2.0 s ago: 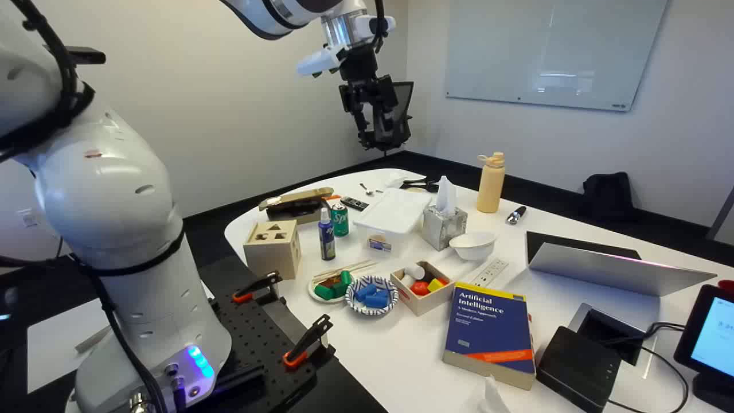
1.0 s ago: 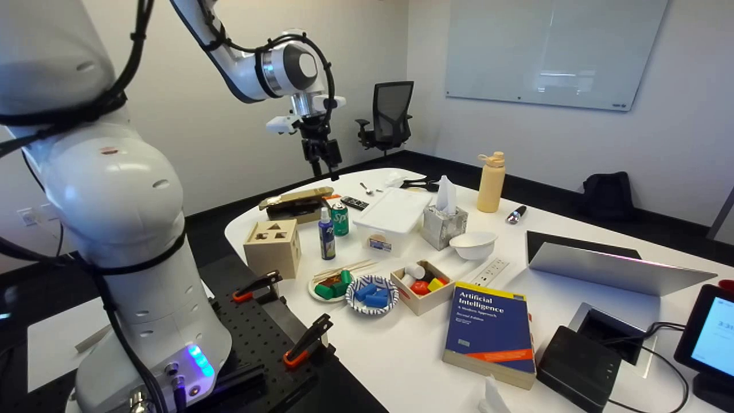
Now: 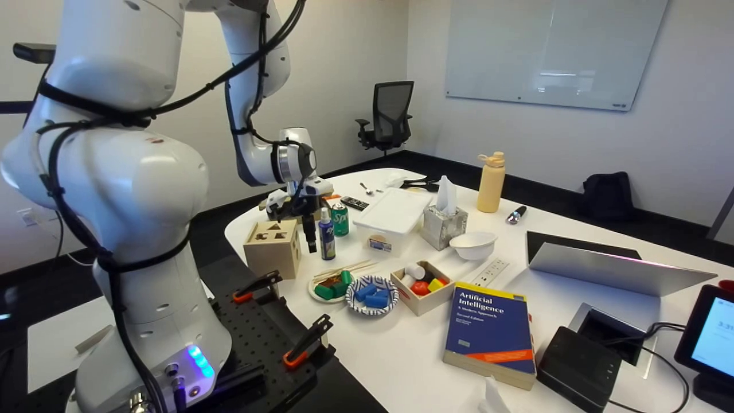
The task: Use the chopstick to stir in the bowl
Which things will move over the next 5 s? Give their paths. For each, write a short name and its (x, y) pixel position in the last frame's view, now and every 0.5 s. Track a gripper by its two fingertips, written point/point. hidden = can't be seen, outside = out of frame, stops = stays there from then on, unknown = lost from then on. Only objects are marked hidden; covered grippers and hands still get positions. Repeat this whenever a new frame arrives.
wooden chopstick: (343, 268) (343, 268) (343, 268) (343, 268) (343, 268) (341, 268) (346, 256) (347, 226) (332, 224) (336, 236) (338, 253)
gripper: (314, 251)/(312, 240) (319, 265)/(317, 250) (325, 272)/(321, 257) (326, 276)/(321, 260) (325, 276)/(322, 267) (324, 272)/(323, 271) (329, 264)/(328, 263) (331, 231)/(331, 230) (307, 226)/(307, 225) (320, 235)/(320, 234) (313, 253)/(313, 251)

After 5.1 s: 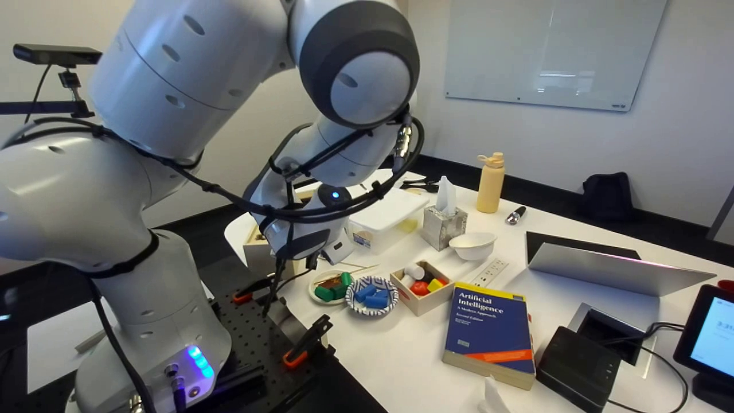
wooden chopstick: (337, 258) (347, 281) (350, 290) (343, 291) (339, 287) (342, 282) stops
gripper: (311, 258)/(312, 257) (321, 274)/(321, 272) (324, 279)/(324, 278) (310, 273)/(310, 271) (309, 274)/(310, 272) (319, 277)/(319, 275) (318, 269)/(318, 267) (303, 265)/(303, 263) (317, 271)/(318, 269) (330, 272)/(330, 270) (317, 261)/(318, 259)

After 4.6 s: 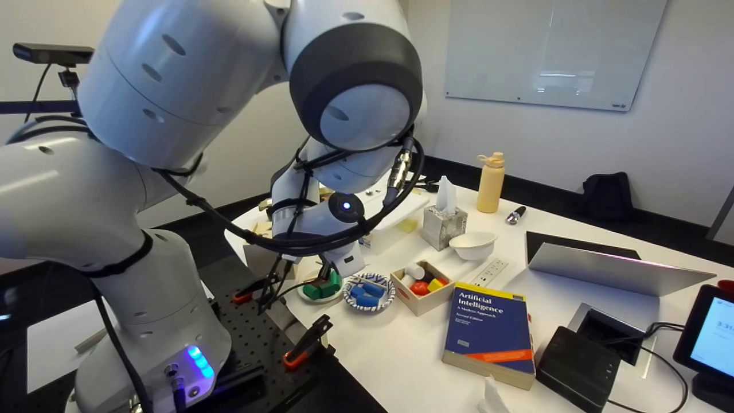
wooden chopstick: (347, 280) (346, 278) (344, 276) (345, 276) (346, 274) (340, 274) (330, 276) (329, 276) (334, 275) (333, 269) (316, 264)
patterned bowl with blue blocks: (369, 294) (369, 294) (369, 294) (371, 296) (376, 301) (377, 304) (377, 304) (377, 304) (380, 307) stops
gripper: (328, 270)/(329, 268) (314, 260)/(315, 258) (312, 261)/(313, 259) (318, 263)/(319, 262) (330, 269)/(331, 267) (324, 260)/(325, 258) (301, 256)/(301, 255) (310, 266)/(311, 264) (314, 269)/(315, 267) (316, 263)/(317, 262) (284, 255)/(284, 254)

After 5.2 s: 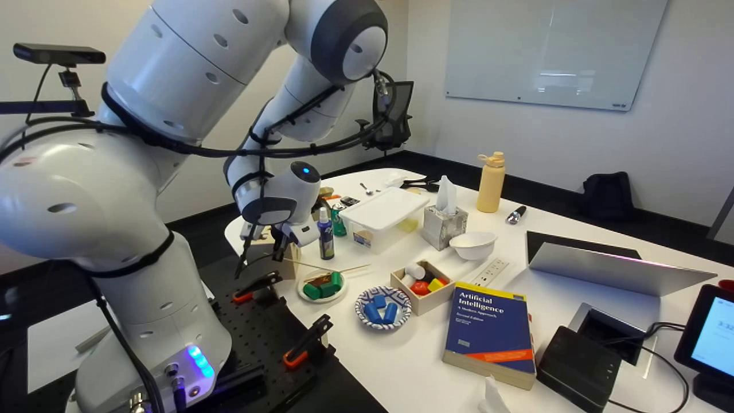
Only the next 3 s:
wooden chopstick: (306, 264) (323, 266) (338, 267) stops
gripper: (277, 259)/(277, 258) (296, 268)/(296, 266) (316, 269)/(316, 268) (325, 268)/(325, 267) (325, 271)/(324, 270) (322, 274)/(322, 272) (323, 280)/(321, 266)

